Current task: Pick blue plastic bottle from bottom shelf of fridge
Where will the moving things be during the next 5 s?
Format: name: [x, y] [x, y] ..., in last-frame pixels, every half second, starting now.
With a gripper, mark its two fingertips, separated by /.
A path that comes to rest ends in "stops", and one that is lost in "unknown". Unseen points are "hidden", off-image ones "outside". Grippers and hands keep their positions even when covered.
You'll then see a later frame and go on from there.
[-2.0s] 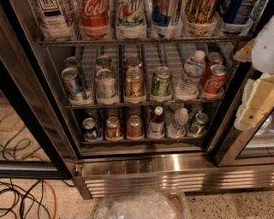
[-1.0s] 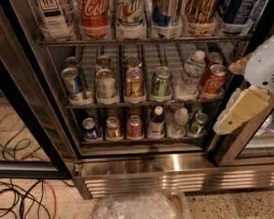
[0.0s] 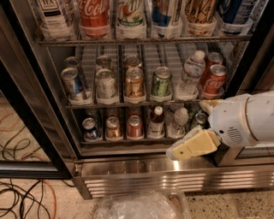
robot gripper: [168, 155]/[200, 103] [167, 154]/[202, 105] [157, 166]/[198, 122] [149, 176]/[195, 140] [152, 171]/[200, 146] [150, 167]/[199, 144] [155, 161]/[206, 137] [142, 150]/[195, 123] [141, 148]/[194, 123] [136, 148]/[188, 124] [125, 148]/[175, 127]

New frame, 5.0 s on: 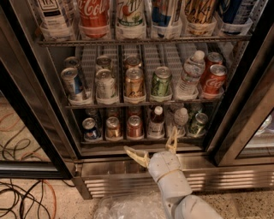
robot gripper: [125, 148]/[175, 127] [126, 146]/[177, 134] [126, 147]/[175, 136] [128, 147]/[175, 137] [131, 145]/[178, 137] [134, 143]/[179, 136] [134, 142]/[179, 136] [138, 141]/[174, 136] [137, 142]/[176, 136] [135, 143]/[178, 136] [139, 140]/[172, 136]

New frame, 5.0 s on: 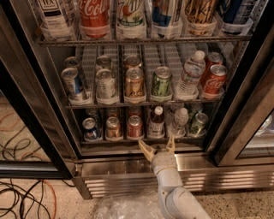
robot gripper: [139, 140]/[172, 136] [144, 136]/[167, 132] [144, 134]/[169, 130] [144, 130]/[168, 126] [146, 125]/[166, 122] [146, 123]/[166, 120] [146, 122]/[166, 120] [147, 122]/[166, 120] [147, 123]/[166, 120] [147, 122]/[166, 120] [147, 120]/[166, 118]

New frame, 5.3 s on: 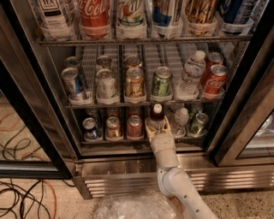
dark tea bottle with white cap: [156, 119] [156, 118] [158, 121] [159, 128] [160, 135] [161, 137] [160, 137] [159, 138] [157, 141] [155, 141] [155, 143]
dark tea bottle with white cap: [155, 111] [155, 111] [155, 111] [155, 111] [155, 112] [155, 112] [155, 112] [156, 115] [158, 124] stops
robot gripper: [146, 119]/[166, 117] [146, 119]/[165, 116] [147, 122]/[167, 119] [147, 128]/[168, 124] [148, 134]/[169, 129] [149, 136]/[170, 131] [149, 137]/[170, 131] [148, 138]/[168, 130] [146, 141]/[164, 132] [144, 141]/[163, 131] [144, 145]/[163, 133]

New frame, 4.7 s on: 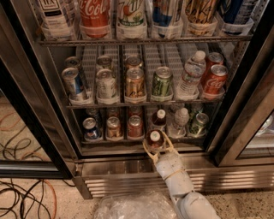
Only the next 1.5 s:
dark tea bottle with white cap: [155, 141] [155, 144] [155, 147] [150, 152]
robot gripper: [144, 142]/[163, 131] [144, 147]/[163, 133] [145, 154]/[163, 135] [140, 160]/[155, 138]

